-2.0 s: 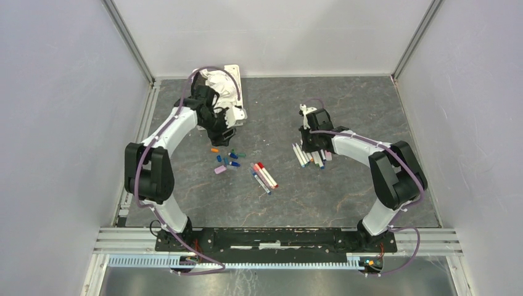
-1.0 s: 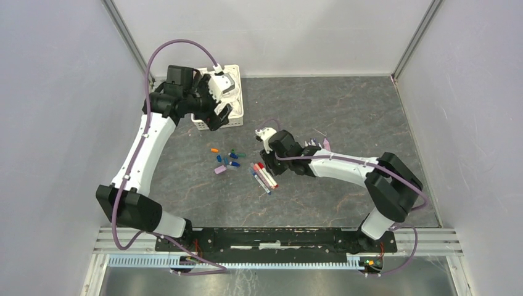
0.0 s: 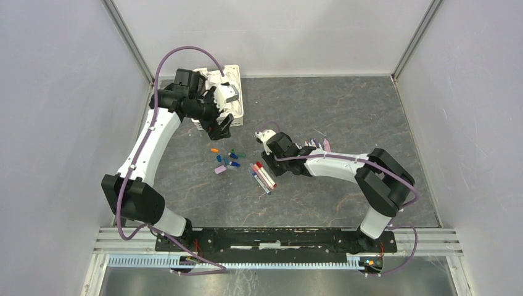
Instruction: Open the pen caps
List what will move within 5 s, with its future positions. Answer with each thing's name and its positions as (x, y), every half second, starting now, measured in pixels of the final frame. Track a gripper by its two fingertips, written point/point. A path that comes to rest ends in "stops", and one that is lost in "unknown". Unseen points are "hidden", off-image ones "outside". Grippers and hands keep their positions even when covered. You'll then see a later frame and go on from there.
red cap: (258, 164) (258, 164) (262, 163) (261, 163) (253, 167) (249, 170) (247, 170) (246, 171) (247, 172) (247, 169) (235, 157)
robot's left gripper: (221, 117)/(231, 135) (221, 117)/(231, 135) (222, 120)/(231, 138) (235, 142)/(238, 161) (251, 159)/(247, 179) (252, 161)/(247, 178) (252, 162)/(247, 179) (248, 165)/(243, 183) (248, 169)/(246, 175) (247, 172)/(247, 173) (239, 163)/(239, 164)
robot's right gripper: (270, 170)/(274, 167) (268, 173)/(271, 170) (270, 175)/(272, 173) (276, 171)/(276, 171) (267, 180)/(267, 180) (259, 175)/(259, 175) (260, 176)/(260, 176) (261, 177)/(261, 177) (261, 178)/(261, 178) (256, 177)/(258, 175) (263, 174)/(263, 174)

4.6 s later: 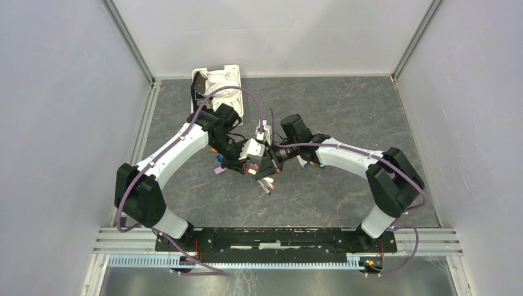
white marker with red tip: (261, 176) (277, 173) (305, 155) stops
red cap: (247, 168) (231, 153) (234, 145) hidden (248, 150) stops
robot's left gripper: (246, 172)/(246, 173) (227, 154)/(227, 155) (233, 145)/(233, 146) (234, 142)/(236, 149) (232, 116)/(240, 135) (225, 102)/(237, 122) (221, 102)/(234, 122) (223, 108)/(236, 128) (225, 109)/(237, 129) (225, 114)/(237, 134) (230, 125)/(236, 146)
robot's right gripper: (256, 177)/(256, 177) (272, 175)/(272, 175) (304, 149)/(304, 149) (305, 146)/(307, 146) (307, 147)/(314, 145) (285, 148)/(292, 144) (266, 174)/(270, 170) (268, 176)/(273, 170) (262, 176)/(269, 170) (267, 177)/(269, 174) (272, 173)/(272, 173)

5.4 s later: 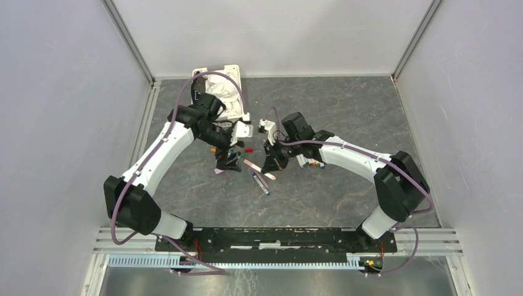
white marker with peach tip: (261, 170) (259, 175) (260, 172) (272, 175) (293, 163) (308, 156) stops
peach cap: (247, 162) (247, 168) (247, 167) (234, 155) hidden hidden (235, 146) stops
green cap: (232, 150) hidden hidden (232, 150) (232, 150) hidden hidden (228, 133) stops
robot's left gripper: (244, 147)/(242, 170) (247, 162)/(243, 178) (246, 168)/(246, 169) (247, 166)/(247, 166) (232, 146)/(232, 146) (238, 146)/(239, 150) (235, 127)/(243, 144) (218, 91)/(232, 110) (212, 97)/(227, 114) (214, 105)/(228, 121) (215, 111)/(229, 127)
robot's right gripper: (263, 170)/(263, 170) (258, 173)/(258, 173) (253, 174)/(254, 171) (253, 175)/(253, 174) (282, 168)/(283, 167) (307, 146)/(308, 146) (308, 146)/(313, 144) (308, 142)/(312, 141) (269, 168)/(274, 163) (260, 176)/(263, 173) (260, 175)/(263, 172)

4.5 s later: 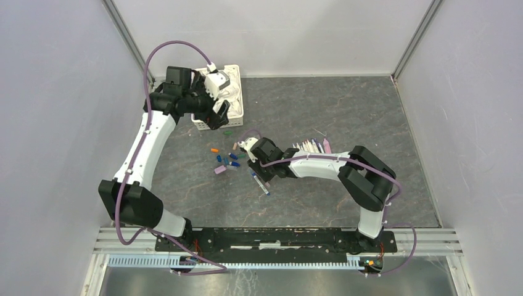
slim pink pen: (261, 176) (262, 175) (263, 170) (255, 165) (255, 170) (256, 166) (257, 161) (255, 156) (230, 150) (239, 159) (245, 165)
slim pink cap: hidden hidden (253, 164) (243, 158) (244, 166) (245, 162) (246, 157) (243, 152) (219, 147) hidden hidden
robot's left gripper: (214, 105)/(228, 121) (215, 112)/(229, 128) (222, 134)/(228, 152) (241, 156)/(237, 176) (244, 166)/(243, 170) (240, 170)/(239, 171) (241, 161)/(241, 163) (244, 152)/(244, 154) (210, 143)/(210, 144) (230, 155)/(229, 156) (233, 160)/(233, 162)
robot's right gripper: (260, 176)/(263, 173) (260, 174)/(263, 172) (267, 168)/(267, 168) (253, 165)/(253, 165) (252, 168)/(252, 168) (247, 171)/(247, 170) (253, 164)/(253, 164) (257, 155)/(257, 155) (280, 177)/(280, 177) (253, 152)/(259, 146) (236, 169)/(239, 166)

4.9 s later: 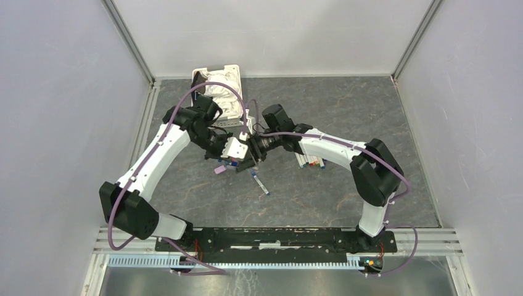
slim pink pen: (245, 164) (246, 166) (247, 168) (269, 162) (291, 156) (306, 153) stops
white marker with blue cap: (261, 183) (261, 183) (261, 183) (261, 183) (261, 183) (261, 183) (261, 183) (261, 183) (261, 183) (261, 182) (259, 170)
robot's left gripper: (233, 159)/(232, 161) (235, 158)/(232, 167) (235, 163)/(234, 165) (212, 149)/(212, 151) (227, 153)/(226, 154) (231, 149)/(231, 155) (235, 134)/(236, 146) (232, 121)/(237, 138) (219, 105)/(231, 125) (217, 105)/(230, 125) (220, 129)/(226, 150)
robot's right gripper: (236, 170)/(241, 166) (235, 168)/(235, 168) (236, 171)/(236, 171) (268, 183)/(269, 182) (290, 158)/(291, 157) (304, 150)/(305, 150) (305, 149)/(308, 148) (305, 148)/(311, 146) (264, 168)/(274, 160) (260, 185)/(266, 179) (264, 177)/(264, 177)

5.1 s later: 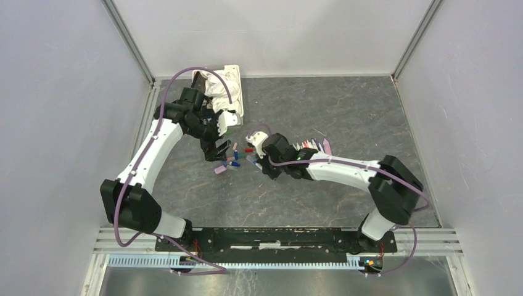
white marker with blue cap: (258, 165) hidden hidden hidden hidden (245, 163) (246, 162) (248, 165) hidden hidden hidden
robot's left gripper: (223, 138)/(227, 159) (236, 146)/(237, 163) (240, 152)/(239, 166) (241, 162)/(241, 167) (240, 166)/(240, 168) (243, 162)/(241, 170) (239, 164)/(239, 166) (236, 164)/(235, 166) (240, 168)/(239, 170) (241, 169)/(240, 171) (240, 162)/(234, 174)
robot's right gripper: (264, 171)/(264, 171) (262, 164)/(262, 164) (254, 165)/(254, 165) (255, 160)/(255, 160) (255, 162)/(255, 162) (252, 164)/(252, 164) (248, 170)/(254, 154) (258, 159)/(267, 141) (247, 180)/(252, 169) (242, 176)/(242, 175) (245, 180)/(245, 180)

